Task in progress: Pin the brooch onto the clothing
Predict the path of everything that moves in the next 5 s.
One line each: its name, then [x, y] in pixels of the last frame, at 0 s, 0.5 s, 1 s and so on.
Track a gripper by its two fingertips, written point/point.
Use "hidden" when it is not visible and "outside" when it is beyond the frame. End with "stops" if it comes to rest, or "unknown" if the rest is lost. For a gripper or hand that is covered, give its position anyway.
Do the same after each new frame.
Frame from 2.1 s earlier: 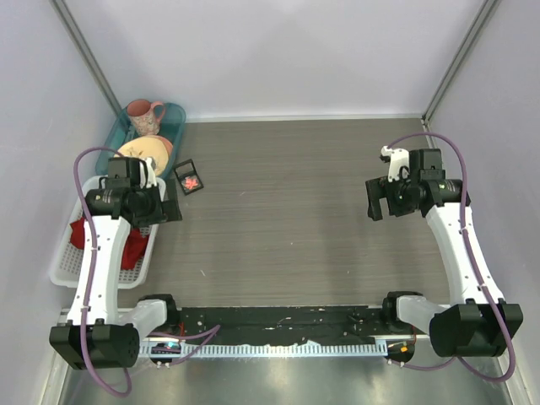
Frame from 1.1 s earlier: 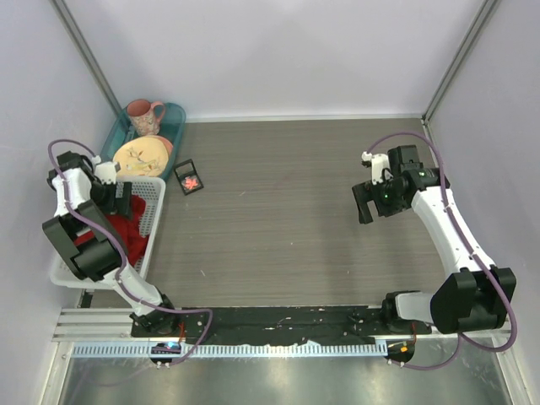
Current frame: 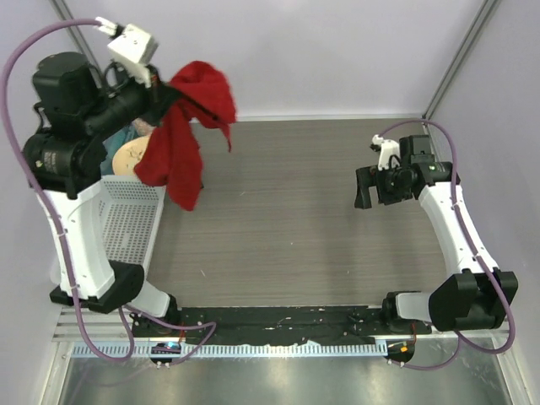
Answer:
red T-shirt: [184, 133] [318, 170] [312, 230] [312, 231] [307, 226] [298, 218] [299, 223] [303, 229] [308, 235] [305, 238] [299, 239]
robot's left gripper: [180, 89]/[181, 89] [295, 119]/[295, 120] [235, 175]/[252, 183] [291, 207]/[297, 230] [310, 219]/[310, 225] [255, 166]/[255, 166] [254, 187]/[254, 187] [250, 204]/[250, 204] [282, 259]/[282, 260] [288, 202]/[288, 226] [302, 208]/[308, 218]
robot's right gripper: [356, 205]/[383, 199] [369, 196]/[395, 196] [374, 210]/[399, 206] [356, 223]/[376, 217] [351, 221]/[371, 217] [354, 228]/[373, 223] [330, 217]/[347, 206] [313, 201]/[327, 189] [306, 214]/[319, 216] [347, 212]/[364, 217] [349, 220]/[353, 222]

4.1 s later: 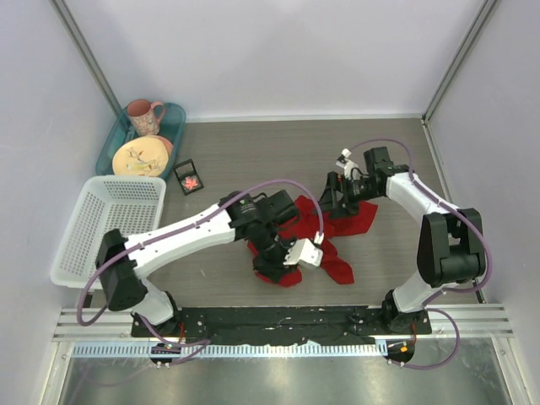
red T-shirt: [309, 237] [303, 238] [297, 239] [291, 240] [291, 240] [288, 221] [283, 206] [282, 196] [296, 194] [312, 208] [317, 225]
robot's left gripper: [281, 275]/[278, 282] [301, 188]/[305, 210] [292, 214]/[294, 216] [252, 203]/[260, 212] [283, 220]/[282, 232] [281, 217]/[281, 217] [259, 173]/[259, 173] [261, 179]/[261, 179] [260, 114]/[260, 114] [242, 235]/[241, 261] [293, 260]/[287, 281]
robot's right gripper: [315, 212]/[329, 217] [349, 215]/[364, 220] [341, 210]/[341, 210] [297, 169]/[310, 170] [338, 209]/[351, 215] [329, 240]/[342, 250] [312, 237]/[325, 247] [305, 232]/[305, 232] [363, 117]/[363, 117] [382, 229]/[382, 229] [382, 230]/[382, 230]

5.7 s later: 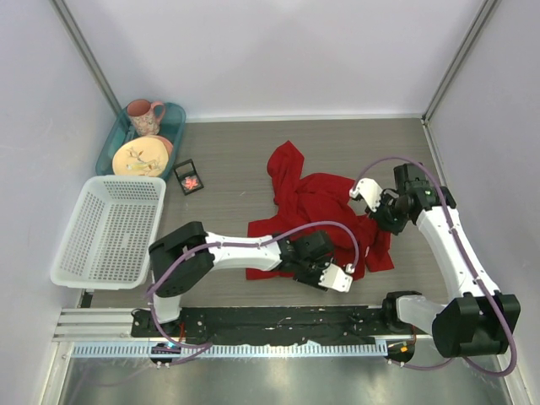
red T-shirt: [317, 225] [339, 196] [326, 133] [345, 169] [323, 214] [316, 221] stops
robot's left gripper: [316, 270]/[312, 280] [305, 193]/[305, 193] [245, 90]/[245, 90] [212, 66]/[212, 66] [249, 105]/[264, 115] [230, 137]/[250, 149] [251, 177]/[267, 188] [253, 182]/[268, 192] [253, 186]/[269, 195] stops
robot's right gripper: [382, 227]/[382, 227] [398, 165]/[398, 165] [453, 69]/[453, 69] [509, 51]/[509, 51] [362, 127]/[384, 114] [388, 154]/[410, 144] [388, 175]/[404, 170] [378, 169]/[390, 167] [381, 173]/[384, 173] stops

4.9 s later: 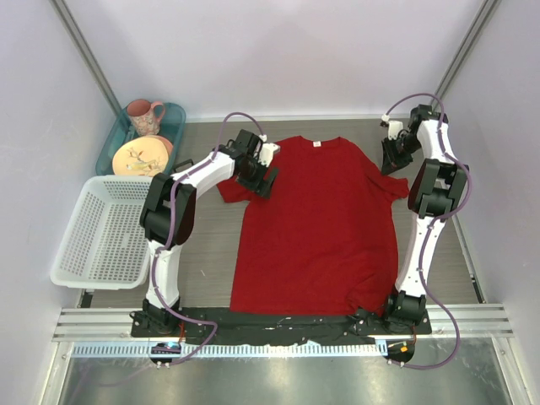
robot's left gripper: [254, 189]/[269, 197] [257, 194]/[265, 198] [257, 192]/[261, 194] [257, 192]/[261, 194] [257, 192]/[263, 195] [257, 192]/[263, 195] [257, 192]/[262, 194] [258, 192]/[261, 194] [257, 191]/[261, 192] [273, 141]/[285, 142] [273, 162]/[279, 160]
robot's right gripper: [381, 174]/[383, 174] [384, 173]/[384, 173] [402, 154]/[402, 154] [406, 142]/[406, 142] [407, 156]/[425, 154] [411, 171]/[420, 171] [418, 175]/[421, 175] [421, 163]/[421, 163] [415, 153]/[416, 152] [392, 130]/[414, 130] [360, 146]/[371, 150]

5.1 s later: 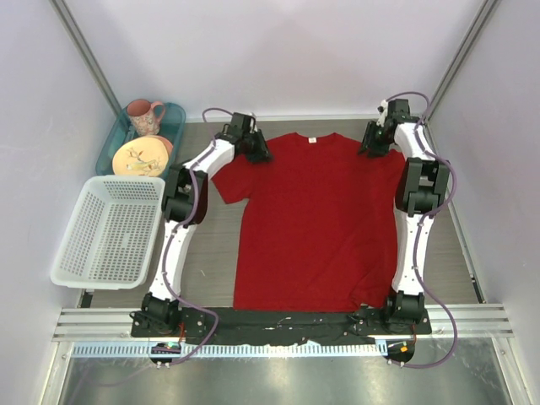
red T-shirt: [316, 217] [307, 207] stops
robot's left gripper: [268, 160]/[272, 158] [257, 154]/[261, 151] [252, 160]/[264, 159] [255, 233]/[264, 238] [253, 245]/[259, 248] [251, 244]/[257, 247] [244, 195]/[263, 213] [202, 187]/[229, 203] [187, 195]/[208, 199] [183, 174]/[195, 180] [187, 180]/[202, 180]
robot's right gripper: [359, 153]/[367, 156] [354, 143]/[360, 145] [359, 147]/[374, 143] [372, 261]/[377, 255] [377, 273]/[381, 267] [395, 278]/[401, 269] [378, 220]/[398, 197] [368, 170]/[396, 153] [351, 201]/[373, 192] [351, 211]/[373, 203] [352, 213]/[373, 205]

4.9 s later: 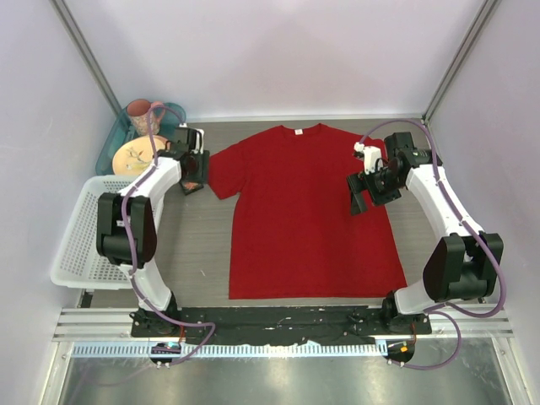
robot's left gripper: [188, 180]/[203, 181] [184, 181]/[199, 179] [184, 187]/[198, 184] [181, 187]/[196, 184] [182, 184]/[197, 180] [178, 186]/[194, 180] [180, 183]/[193, 179] [181, 183]/[192, 179] [184, 176]/[194, 172] [215, 180]/[227, 182] [264, 200]/[272, 212]
robot's right gripper: [352, 213]/[373, 205] [352, 215]/[373, 206] [352, 216]/[373, 207] [351, 216]/[373, 208] [351, 217]/[373, 209] [350, 217]/[372, 209] [350, 217]/[371, 210] [350, 218]/[371, 211] [350, 216]/[371, 209] [341, 195]/[363, 188] [302, 191]/[317, 185]

